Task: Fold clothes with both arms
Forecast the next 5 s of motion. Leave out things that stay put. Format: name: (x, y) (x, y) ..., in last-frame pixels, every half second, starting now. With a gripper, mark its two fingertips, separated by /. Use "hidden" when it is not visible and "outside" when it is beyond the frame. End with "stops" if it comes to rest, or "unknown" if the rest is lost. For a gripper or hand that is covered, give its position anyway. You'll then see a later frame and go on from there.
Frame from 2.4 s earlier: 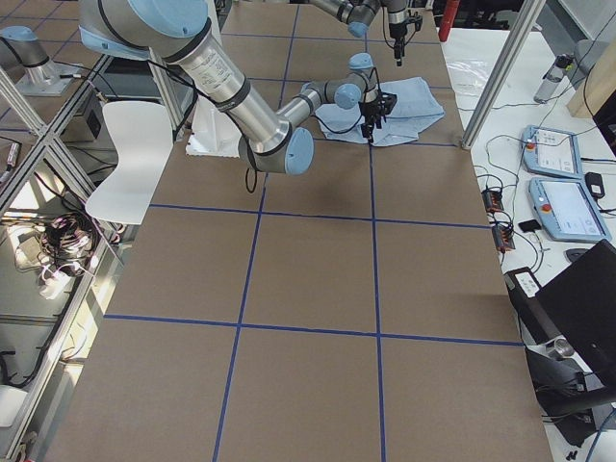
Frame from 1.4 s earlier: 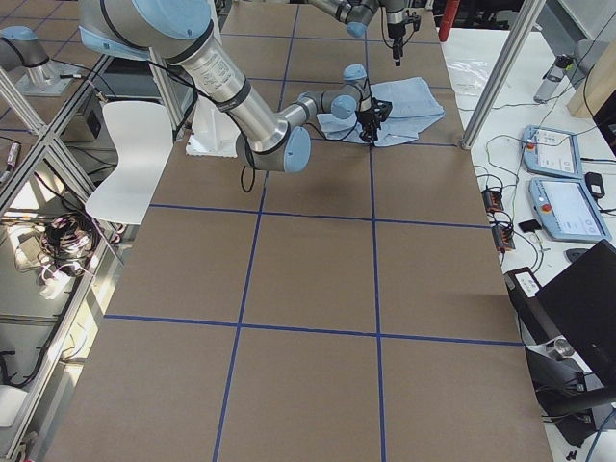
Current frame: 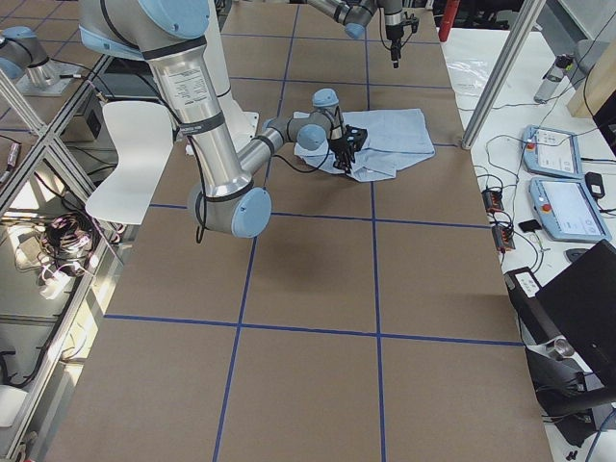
robot's left gripper: (398, 59)/(395, 67) (397, 59)/(395, 67) (397, 58)/(394, 67) (397, 59)/(394, 67) (396, 59)/(394, 67) (396, 59)/(394, 67) (396, 59)/(393, 68) (395, 61)/(392, 69) (395, 61)/(392, 69) (395, 61)/(392, 70) (374, 69)/(372, 76)
robot's right gripper: (349, 170)/(349, 172) (351, 158)/(347, 169) (361, 133)/(359, 145) (359, 126)/(360, 136) (355, 131)/(357, 139) (354, 135)/(357, 142) (355, 139)/(360, 145) (362, 145)/(369, 150) (362, 175)/(371, 180) (359, 179)/(369, 186) (351, 159)/(355, 174)

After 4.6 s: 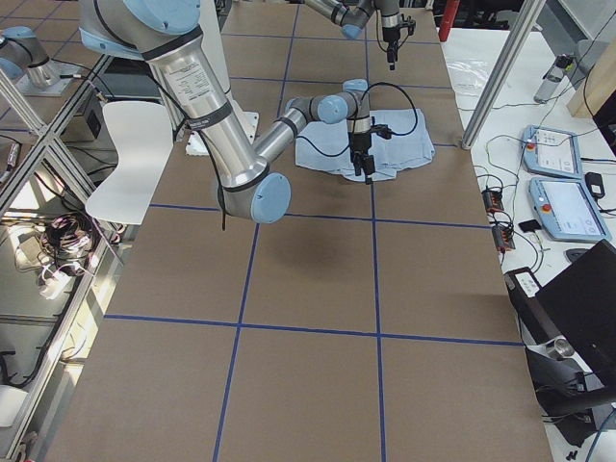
robot's left gripper: (394, 62)/(391, 70) (371, 70)/(369, 77) (331, 90)/(332, 96) (309, 103)/(311, 112) (300, 112)/(302, 118) (295, 115)/(296, 121) (296, 117)/(296, 118) (297, 115)/(297, 117) stops
robot's right gripper: (358, 176)/(368, 184) (350, 158)/(353, 174) (343, 157)/(342, 176) stops

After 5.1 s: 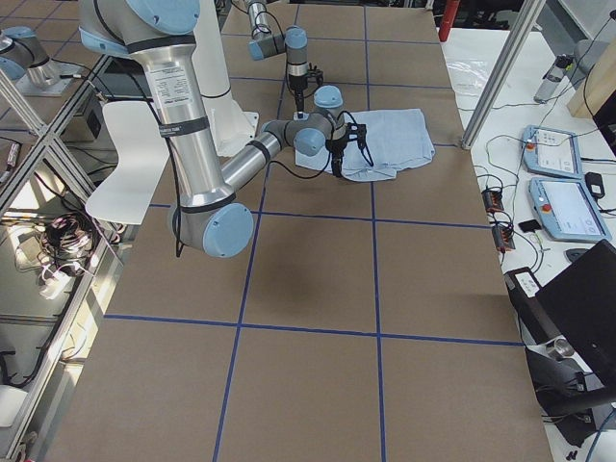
robot's right gripper: (341, 157)/(339, 176) (338, 156)/(334, 175) (321, 145)/(309, 162) (305, 142)/(290, 155) (303, 146)/(289, 155) (306, 146)/(292, 154) (308, 148)/(294, 157) (308, 149)/(296, 157) (305, 151)/(301, 154) (304, 151)/(304, 152) (305, 147)/(304, 147)

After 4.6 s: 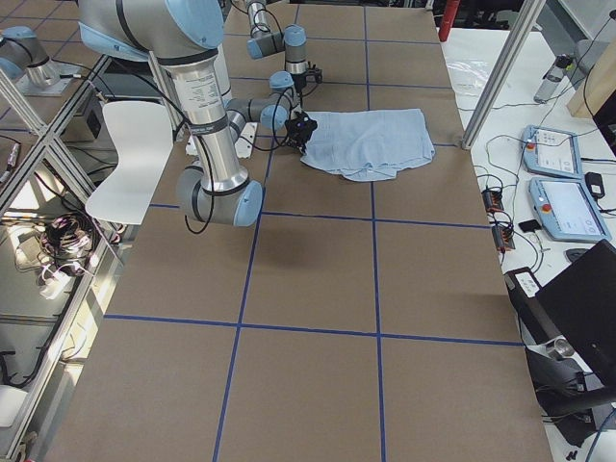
light blue shirt: (367, 142) (358, 141) (348, 141) (335, 141) (338, 141) (344, 141) (349, 143) (352, 144) stops
robot's left gripper: (299, 116)/(299, 116) (298, 115)/(298, 115) (290, 102)/(290, 102) (281, 87)/(281, 87) (307, 87)/(307, 87) (344, 86)/(344, 86) (367, 102)/(367, 102) (378, 112)/(378, 112) (382, 114)/(382, 114) (383, 110)/(383, 114) (381, 88)/(379, 98)
robot's right gripper: (305, 151)/(304, 151) (305, 146)/(304, 146) (285, 125)/(285, 125) (278, 112)/(278, 112) (308, 115)/(308, 115) (337, 120)/(337, 120) (361, 130)/(360, 130) (371, 141)/(371, 142) (376, 146)/(375, 146) (380, 142)/(376, 147) (380, 129)/(371, 143)

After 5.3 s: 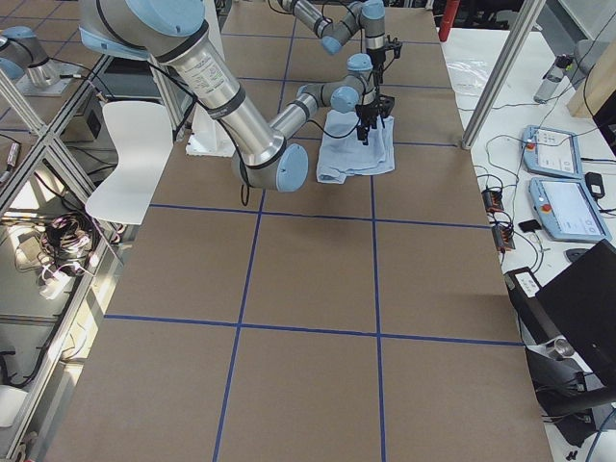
robot's left gripper: (380, 84)/(377, 94) (379, 84)/(376, 93) (379, 84)/(376, 93) (377, 83)/(374, 93) (377, 82)/(374, 91) (376, 82)/(373, 91) (364, 93)/(362, 103) (349, 104)/(349, 114) (345, 112)/(345, 115) stops
robot's right gripper: (373, 130)/(365, 145) (352, 137)/(345, 152) (333, 148)/(326, 162) (327, 157)/(321, 171) (324, 160)/(319, 175) (327, 157)/(322, 172) (343, 145)/(340, 160) (352, 140)/(349, 156) stops

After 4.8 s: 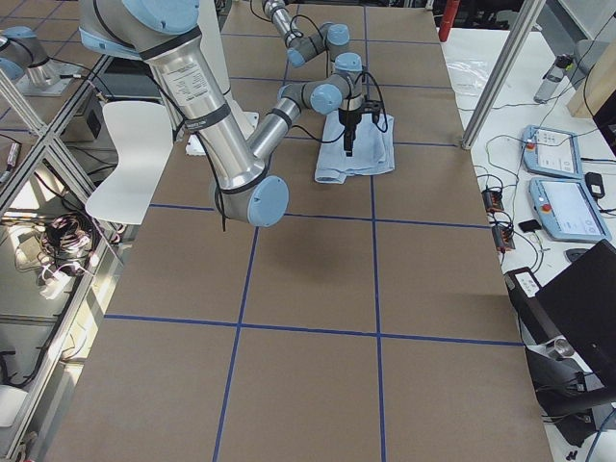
robot's left gripper: (343, 113)/(343, 113) (341, 110)/(341, 110) (341, 99)/(340, 105) (349, 62)/(343, 72) (358, 21)/(350, 32) outside/(342, 6) outside outside stops
robot's right gripper: (352, 140)/(349, 156) (352, 140)/(349, 156) (354, 139)/(352, 155) (371, 155)/(374, 173) (366, 216)/(375, 240) (324, 272)/(331, 304) (307, 289)/(310, 322) stops

